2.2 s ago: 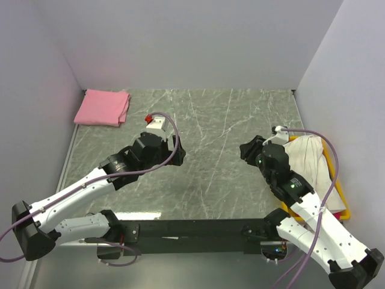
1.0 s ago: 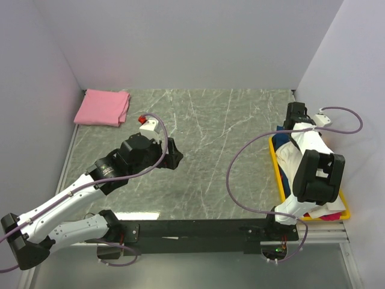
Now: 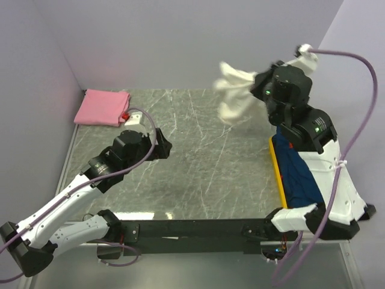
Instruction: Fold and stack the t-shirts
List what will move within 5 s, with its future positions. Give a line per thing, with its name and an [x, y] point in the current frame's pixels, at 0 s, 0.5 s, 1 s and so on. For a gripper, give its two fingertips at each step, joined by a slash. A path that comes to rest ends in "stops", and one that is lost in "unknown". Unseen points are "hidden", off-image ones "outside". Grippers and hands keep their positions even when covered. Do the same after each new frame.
cream t-shirt: [244, 96] [196, 126] [170, 142] [170, 142] [170, 142] [170, 142] [170, 142] [170, 143] [170, 142] [170, 142] [177, 145]
robot's left gripper: [150, 145]/[171, 144] [137, 143]/[156, 137] [132, 168]/[147, 157] [125, 163]/[138, 150] [129, 160]/[142, 147] [129, 161]/[141, 148] [125, 161]/[137, 147] [128, 163]/[140, 150] [125, 162]/[137, 147] [122, 160]/[133, 144] [126, 163]/[136, 150]
robot's right gripper: [257, 74]/[257, 74] [225, 107]/[233, 110] [189, 168]/[196, 168] [175, 185]/[177, 185] [207, 173]/[207, 173] [178, 180]/[184, 178] [178, 182]/[178, 182] [220, 159]/[220, 159] [171, 179]/[179, 177] [176, 182]/[176, 182] [232, 147]/[232, 147]

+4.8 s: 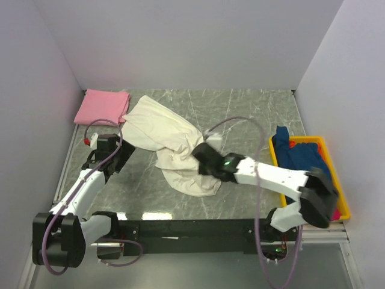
cream t-shirt: [172, 144] [184, 147] [190, 142] [194, 139] [194, 138] [195, 138] [195, 139] [196, 140] [193, 145] [190, 151] [191, 151]
robot's left gripper: [125, 162]/[134, 148] [130, 160]/[139, 147] [126, 118]/[133, 108] [126, 124]/[133, 116] [128, 128]/[133, 122] [129, 124]/[129, 124] [125, 118]/[125, 118] [113, 123]/[113, 123] [103, 139]/[103, 139] [113, 144]/[113, 144] [113, 142]/[113, 142]
robot's right gripper: [203, 166]/[203, 166] [242, 132]/[242, 132] [249, 118]/[249, 118] [256, 114]/[256, 114] [256, 112]/[256, 112] [255, 111]/[255, 111] [256, 109]/[256, 109] [265, 117]/[265, 117] [264, 129]/[264, 129] [250, 141]/[259, 146] [246, 171]/[253, 176]

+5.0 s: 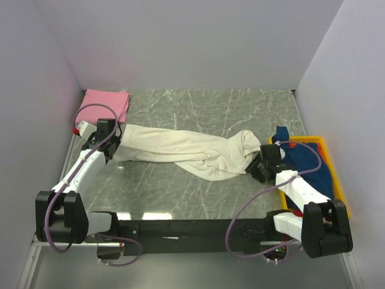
cream t-shirt: [191, 151] [191, 151] [191, 151] [191, 150] [191, 152] [195, 151] [200, 140] [197, 146] [183, 138] [193, 81] [197, 95]
robot's left gripper: [113, 142]/[113, 142] [114, 141]/[114, 141] [114, 141]/[114, 141] [113, 141]/[113, 141] [114, 140]/[114, 140] [110, 129]/[110, 129] [102, 115]/[102, 115] [74, 87]/[74, 87] [116, 63]/[116, 63] [96, 18]/[96, 18] [116, 100]/[116, 100]
robot's right gripper: [246, 170]/[252, 175] [241, 169]/[246, 174] [243, 170]/[243, 170] [245, 169]/[245, 169] [242, 175]/[242, 175] [257, 130]/[257, 130] [281, 119]/[281, 119] [332, 98]/[332, 98] [238, 46]/[238, 46] [272, 7]/[272, 7] [248, 120]/[248, 120]

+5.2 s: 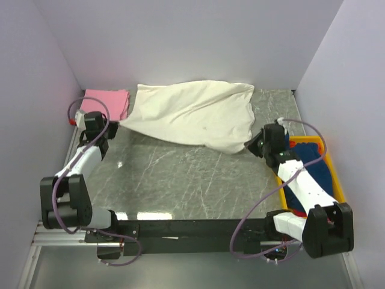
cream t-shirt: [194, 114] [190, 126] [191, 133] [194, 136] [195, 137] [193, 132] stops
robot's left gripper: [117, 122]/[117, 122] [106, 152]/[106, 152] [109, 155]/[109, 155] [112, 154]/[112, 154] [119, 142]/[119, 142] [118, 132]/[118, 132] [119, 133]/[119, 133] [122, 131]/[122, 131] [126, 129]/[126, 129] [125, 131]/[125, 131] [112, 140]/[112, 140]
robot's right gripper: [246, 144]/[246, 144] [247, 168]/[247, 168] [255, 175]/[255, 175] [259, 176]/[259, 176] [253, 161]/[253, 161] [250, 139]/[250, 139] [247, 130]/[247, 130] [250, 129]/[250, 129] [254, 129]/[254, 129] [254, 129]/[254, 129] [263, 141]/[263, 141]

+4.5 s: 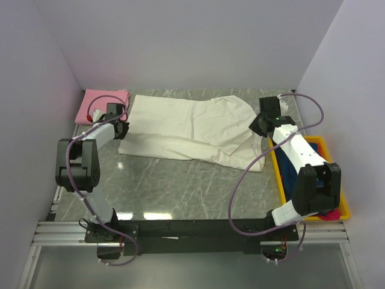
cream t-shirt: [192, 130] [193, 131] [192, 130] [189, 112] [190, 81] [197, 100] [193, 120] [192, 138] [188, 135] [185, 87] [188, 79]
robot's left gripper: [125, 131]/[125, 131] [112, 140]/[112, 140] [100, 148]/[100, 148] [121, 85]/[121, 85] [93, 11]/[93, 11] [119, 104]/[119, 104] [98, 95]/[98, 95] [62, 72]/[62, 72] [90, 56]/[90, 56] [101, 31]/[101, 31] [99, 62]/[99, 62]
robot's right gripper: [254, 129]/[254, 129] [263, 141]/[263, 141] [266, 160]/[266, 160] [243, 73]/[243, 73] [285, 8]/[285, 8] [250, 117]/[250, 117] [278, 105]/[278, 105] [350, 103]/[350, 103] [278, 48]/[278, 48] [263, 15]/[263, 15] [268, 57]/[268, 57]

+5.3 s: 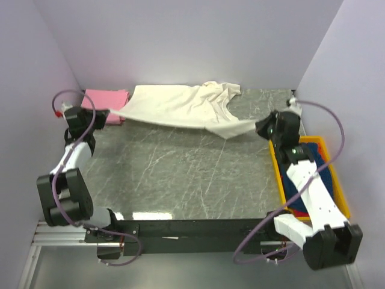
cream t-shirt: [187, 108] [184, 127] [184, 121] [184, 125] [184, 133] [185, 137] stops
robot's left gripper: [107, 110]/[107, 110] [106, 149]/[106, 149] [108, 131]/[108, 131] [106, 148]/[106, 148] [100, 159]/[100, 159] [102, 159]/[102, 159] [102, 157]/[102, 157] [102, 157]/[102, 157] [102, 155]/[102, 155] stops
robot's right gripper: [258, 123]/[258, 123] [248, 159]/[248, 159] [238, 128]/[238, 128] [238, 160]/[238, 160] [242, 179]/[242, 179] [236, 169]/[246, 176] [244, 152]/[250, 157] [245, 157]/[247, 159] [248, 161]/[248, 161] [254, 174]/[254, 174] [243, 179]/[248, 182]

